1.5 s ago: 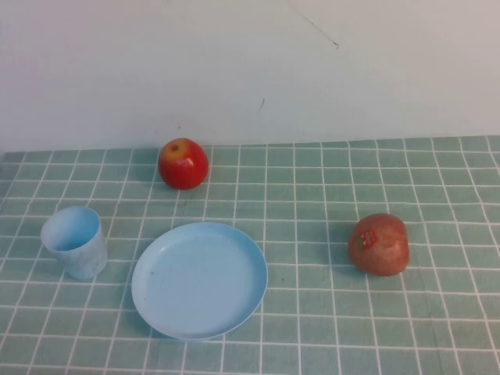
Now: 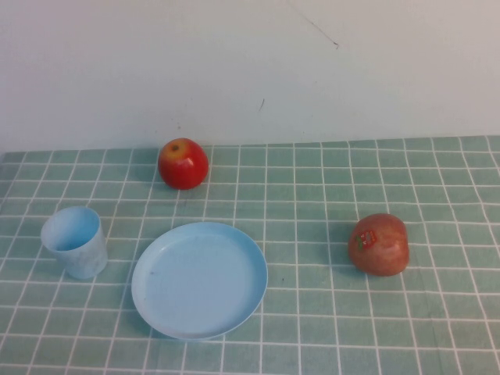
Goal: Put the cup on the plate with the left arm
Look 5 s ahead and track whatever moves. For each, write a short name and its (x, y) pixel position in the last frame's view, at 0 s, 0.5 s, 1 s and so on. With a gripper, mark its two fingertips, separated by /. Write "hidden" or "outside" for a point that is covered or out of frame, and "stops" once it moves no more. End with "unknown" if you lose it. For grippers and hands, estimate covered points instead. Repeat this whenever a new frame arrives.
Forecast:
light blue cup: (75, 242) (75, 242) (75, 242) (75, 242) (75, 242) (75, 242) (75, 242) (107, 239) (159, 235) (191, 236) (193, 246)
robot's left gripper: outside outside outside outside outside (11, 212)/(25, 211) (33, 232)/(56, 229) (58, 206)/(59, 206) (143, 190)/(144, 190) (168, 233)/(169, 234) (147, 188)/(168, 195)

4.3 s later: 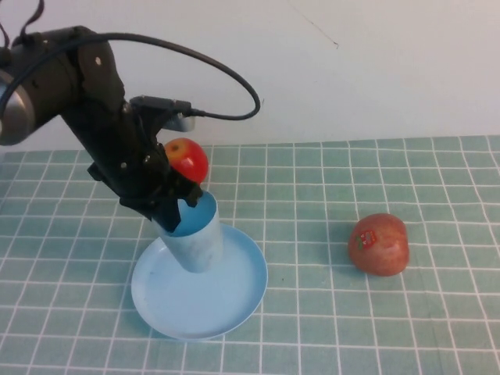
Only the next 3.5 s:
light blue cup: (191, 232) (192, 242) (193, 252) stops
robot's left gripper: (168, 223)/(169, 223) (162, 231)/(179, 236) (140, 111)/(142, 111) (88, 225)/(88, 226) (26, 222)/(27, 222) outside outside outside

